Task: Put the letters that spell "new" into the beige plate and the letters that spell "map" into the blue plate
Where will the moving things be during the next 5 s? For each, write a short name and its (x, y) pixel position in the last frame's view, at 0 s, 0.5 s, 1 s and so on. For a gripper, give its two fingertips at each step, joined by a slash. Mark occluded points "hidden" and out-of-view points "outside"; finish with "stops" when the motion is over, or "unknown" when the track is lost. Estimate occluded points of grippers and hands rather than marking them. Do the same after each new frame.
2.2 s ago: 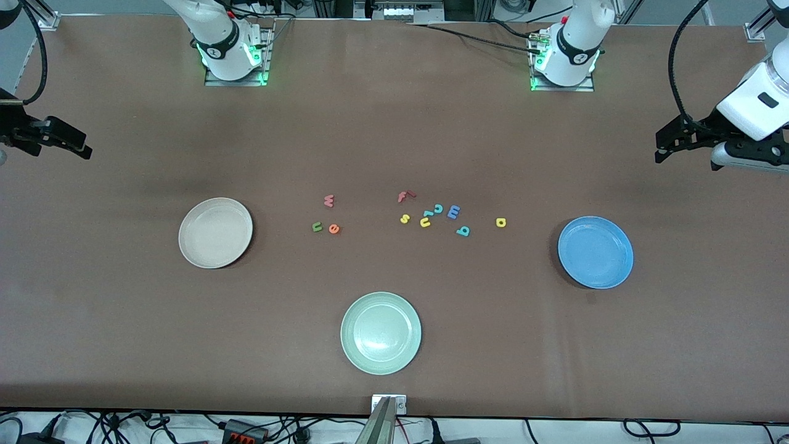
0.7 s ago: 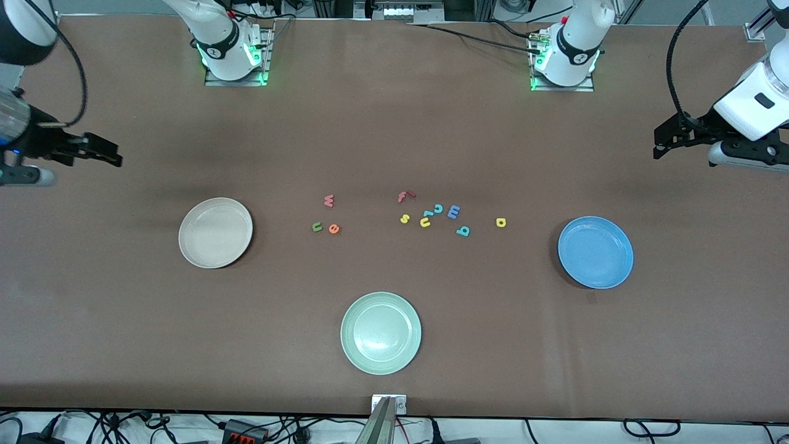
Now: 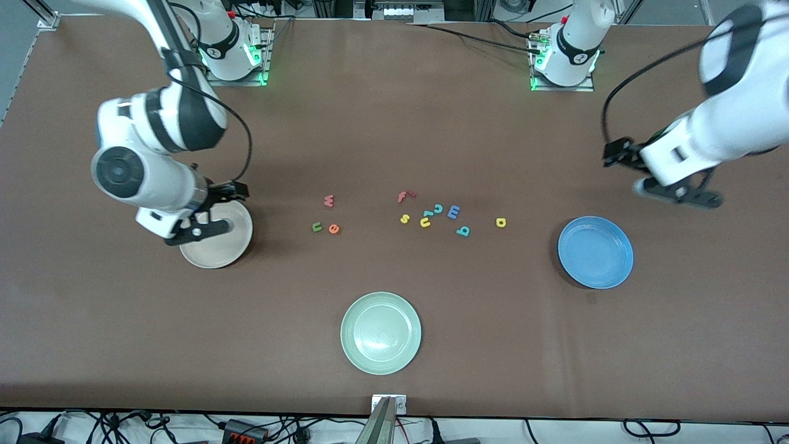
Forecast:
green letter n: (317, 227) (317, 227) (317, 227) hidden hidden hidden hidden hidden hidden hidden (233, 228)
yellow letter a: (501, 222) (501, 222) (501, 222) hidden hidden hidden hidden hidden (582, 249) stops
robot's left gripper: (607, 163)/(650, 173) (537, 212)/(573, 216) (491, 215)/(523, 220) (486, 214)/(512, 218) (491, 219)/(503, 221) (504, 222)/(513, 223) (582, 240)/(593, 242) (557, 240)/(585, 247) (484, 234)/(518, 242) (461, 221)/(486, 230) (453, 227)/(473, 235)
robot's right gripper: (204, 207)/(241, 198) (252, 222)/(285, 210) (290, 228)/(320, 217) (298, 230)/(320, 223) (300, 230)/(321, 224) (307, 229)/(315, 226) (279, 238)/(288, 236) (224, 229)/(233, 229) (222, 226)/(238, 226) (254, 219)/(288, 216) (303, 197)/(335, 199)

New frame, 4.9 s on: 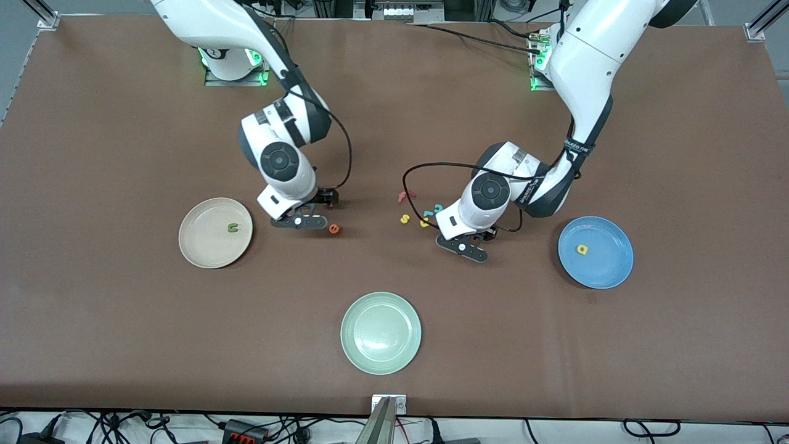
robot's left gripper: (453, 227)/(474, 235) (454, 226)/(474, 234) (456, 226)/(472, 232) (465, 234)/(473, 237) (538, 238)/(548, 241) (589, 231)/(598, 233) (555, 225)/(584, 236) (464, 207)/(493, 223) (447, 198)/(468, 209) (445, 202)/(461, 211) (450, 211)/(459, 216)
robot's right gripper: (293, 202)/(326, 203) (314, 195)/(341, 198) (321, 199)/(339, 201) (327, 200)/(335, 201) (302, 219)/(311, 220) (223, 223)/(232, 223) (196, 226)/(205, 227) (199, 236)/(227, 236) (256, 238)/(290, 234) (305, 230)/(337, 235) (326, 225)/(354, 236)

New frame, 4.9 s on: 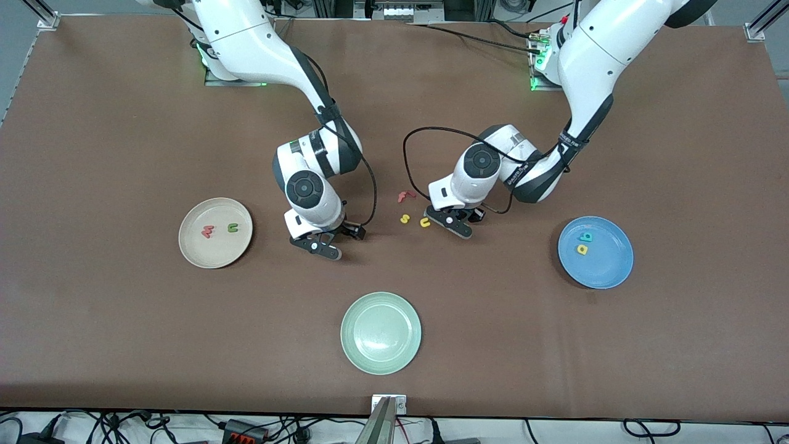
robot's left gripper: (449, 211)/(460, 216) (481, 219)/(489, 224) (566, 235)/(575, 240) (590, 241)/(603, 248) (589, 232)/(624, 251) (618, 213)/(661, 231) (653, 187)/(701, 195) (656, 164)/(705, 164) (651, 167)/(699, 167) stops
robot's right gripper: (326, 225)/(355, 236) (322, 226)/(348, 239) (328, 229)/(344, 237) (331, 229)/(341, 234) (330, 230)/(338, 234) (258, 238)/(268, 241) (220, 226)/(230, 226) (205, 219)/(221, 220) (177, 224)/(214, 225) (149, 224)/(191, 226) (153, 228)/(194, 228)

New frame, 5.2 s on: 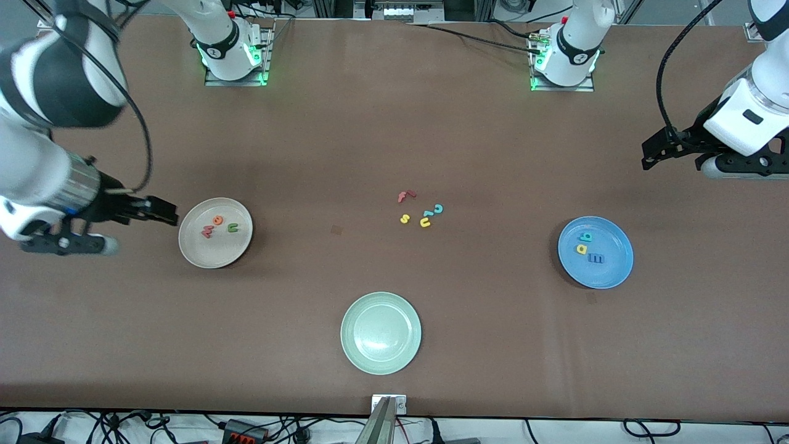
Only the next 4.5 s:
robot's right gripper: (128, 219)/(172, 220) (29, 186)/(75, 191) (13, 179)/(61, 182) (23, 166)/(74, 168) (41, 154)/(89, 156) stops

